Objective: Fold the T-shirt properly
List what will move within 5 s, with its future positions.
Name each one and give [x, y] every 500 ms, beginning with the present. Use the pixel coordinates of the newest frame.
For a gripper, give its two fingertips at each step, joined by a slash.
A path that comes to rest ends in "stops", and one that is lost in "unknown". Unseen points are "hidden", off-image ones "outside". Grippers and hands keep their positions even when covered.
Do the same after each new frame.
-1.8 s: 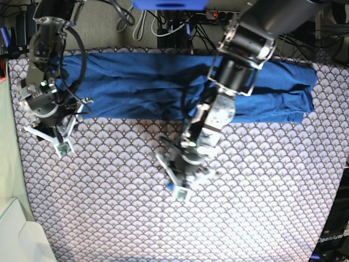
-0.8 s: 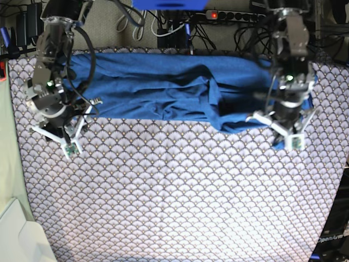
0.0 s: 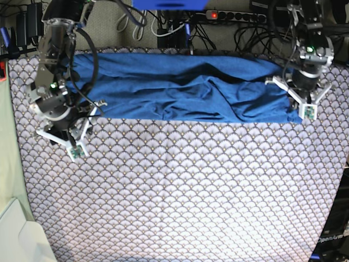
robot's left gripper: [292, 108]/[291, 108] [315, 107]/[314, 107] [309, 109]/[308, 109] [311, 106]/[306, 105] [320, 102]/[296, 99] [323, 94]/[301, 94] [315, 96]/[294, 98] [304, 100]/[286, 100] [295, 100]/[292, 100] [305, 99]/[292, 98] [310, 99]/[296, 99]

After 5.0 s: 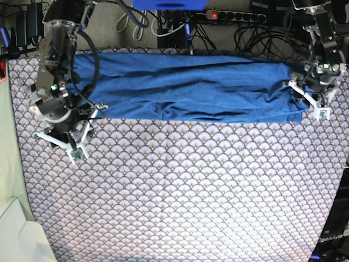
blue T-shirt: [185, 88] [185, 88] [185, 88] [185, 88] [187, 88] [185, 88] [176, 88] [167, 88] [161, 88] [154, 87] [150, 87]
robot's left gripper: [310, 99]/[296, 99] [316, 100]/[299, 101] [311, 101]/[289, 101] [307, 98]/[286, 99] [300, 101]/[296, 101] [301, 110]/[298, 110] [286, 110]/[282, 109] [254, 108]/[250, 107] [210, 98]/[205, 98] [183, 94]/[179, 94] [177, 108]/[173, 108]

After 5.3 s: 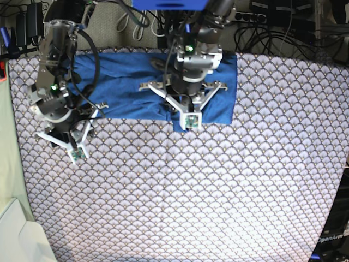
robot's left gripper: [176, 109]/[172, 109] [178, 100]/[152, 100] [194, 106]/[194, 106] [195, 99]/[195, 99] [157, 95]/[157, 95] [188, 101]/[188, 101] [148, 85]/[148, 85] [244, 116]/[244, 117] [319, 102]/[307, 108] stops
robot's right gripper: [91, 135]/[75, 142] [91, 135]/[75, 142] [91, 135]/[76, 142] [91, 135]/[76, 142] [90, 135]/[75, 141] [90, 132]/[75, 139] [87, 132]/[72, 139] [67, 132]/[52, 137] [68, 110]/[43, 112] [81, 91]/[57, 92] [80, 91]/[58, 91]

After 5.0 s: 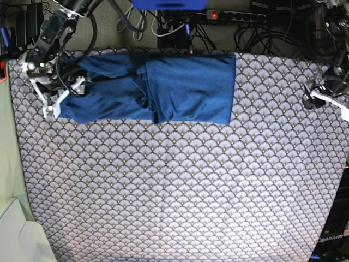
blue T-shirt: [147, 88] [147, 88] [147, 88] [147, 88] [147, 88] [148, 88] [148, 88] [166, 88] [179, 88] [186, 88] [190, 88]
robot's left gripper: [319, 100]/[305, 107] [319, 100]/[304, 107] [319, 100]/[304, 107] [319, 100]/[304, 106] [318, 96]/[304, 103] [318, 97]/[304, 103] [347, 94]/[336, 104] outside outside stops
robot's right gripper: [80, 91]/[58, 91] [74, 92]/[51, 92] [74, 93]/[51, 93] [81, 88]/[58, 88] [83, 88]/[61, 87] [74, 86]/[72, 86] [72, 96]/[71, 96] [127, 95]/[125, 95] [171, 101]/[169, 103] [206, 98]/[204, 100] [220, 98]/[219, 99]

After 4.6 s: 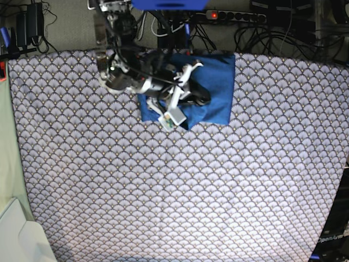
blue T-shirt: [188, 88] [190, 88] [192, 88] [192, 88] [192, 88] [192, 88] [192, 88] [192, 88] [194, 88] stops
robot's right gripper: [208, 99]/[206, 100] [226, 96]/[224, 97] [227, 104]/[226, 105] [239, 98]/[233, 102] [222, 131]/[212, 137] [211, 100]/[196, 107] [206, 89]/[188, 97] [202, 89]/[191, 93] [235, 76]/[234, 77] [241, 68]/[235, 76] [226, 92]/[216, 103]

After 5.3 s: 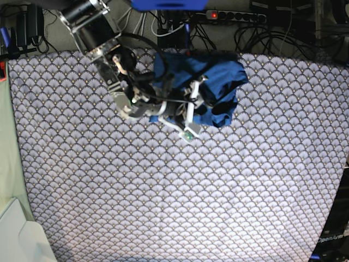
blue T-shirt: [196, 88] [196, 88] [196, 88] [198, 88] [198, 88] [198, 88] [197, 87] [193, 87] [188, 87] stops
robot's left gripper: outside outside outside outside outside outside outside outside [339, 101]/[320, 113] [249, 107]/[228, 113] [229, 101]/[207, 104]
robot's right gripper: [214, 101]/[206, 109] [238, 113]/[230, 120] [217, 108]/[209, 115] [222, 113]/[222, 113] [230, 124]/[229, 125] [203, 126]/[203, 126] [187, 98]/[187, 99] [177, 91]/[176, 92] [176, 97]/[176, 97] [147, 112]/[147, 112] [137, 115]/[136, 115]

